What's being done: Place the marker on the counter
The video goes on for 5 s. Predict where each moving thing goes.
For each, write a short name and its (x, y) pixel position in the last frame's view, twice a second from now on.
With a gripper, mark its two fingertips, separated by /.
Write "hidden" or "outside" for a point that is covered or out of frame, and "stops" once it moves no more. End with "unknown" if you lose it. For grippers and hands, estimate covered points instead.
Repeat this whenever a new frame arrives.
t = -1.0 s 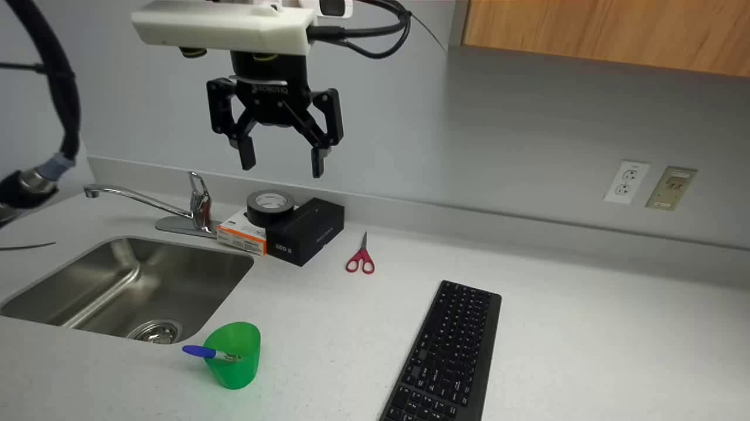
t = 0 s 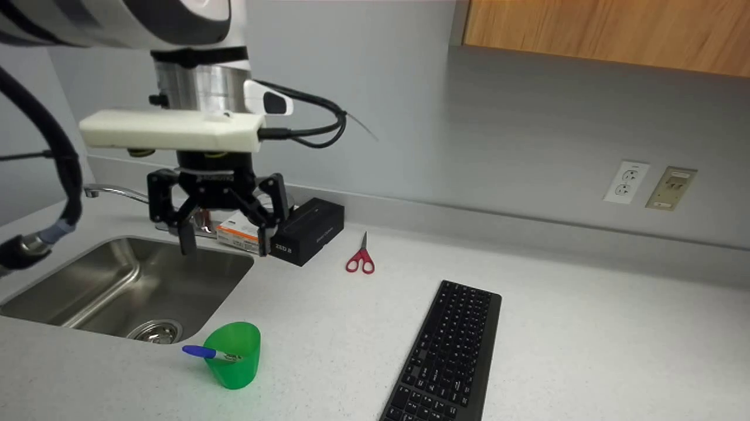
blue-capped marker: (213, 354) (213, 354) (213, 354) (213, 354) (212, 354) (207, 350) (202, 347) (205, 340) (216, 324) hidden hidden
green plastic cup: (233, 354) (233, 354) (233, 354) (233, 354) (231, 352) (222, 345) (213, 338) (215, 337) (223, 333) stops
black two-finger gripper: (189, 254)/(264, 255) (179, 284)/(255, 278) (168, 312)/(246, 300) (155, 331)/(234, 314) (149, 347)/(224, 328) (165, 357)/(217, 343) (180, 366)/(210, 358) (195, 364)/(210, 360) (212, 339)/(226, 336) (243, 314)/(256, 315) (278, 320)/(289, 320)

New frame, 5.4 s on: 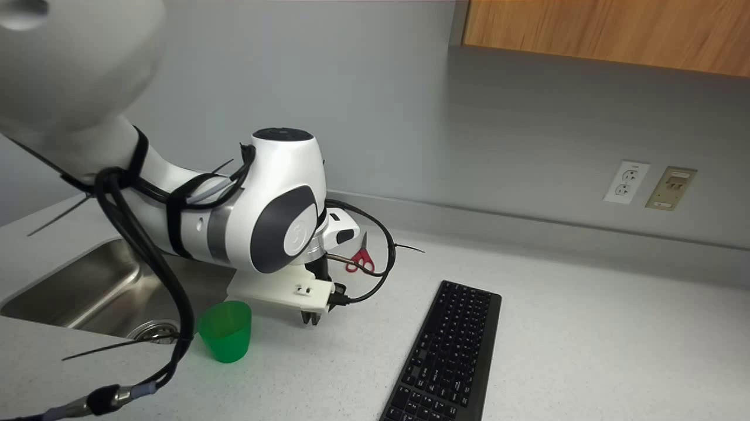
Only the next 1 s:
black two-finger gripper: (306, 324)/(315, 325) (300, 310)/(329, 316) (289, 298)/(336, 308)

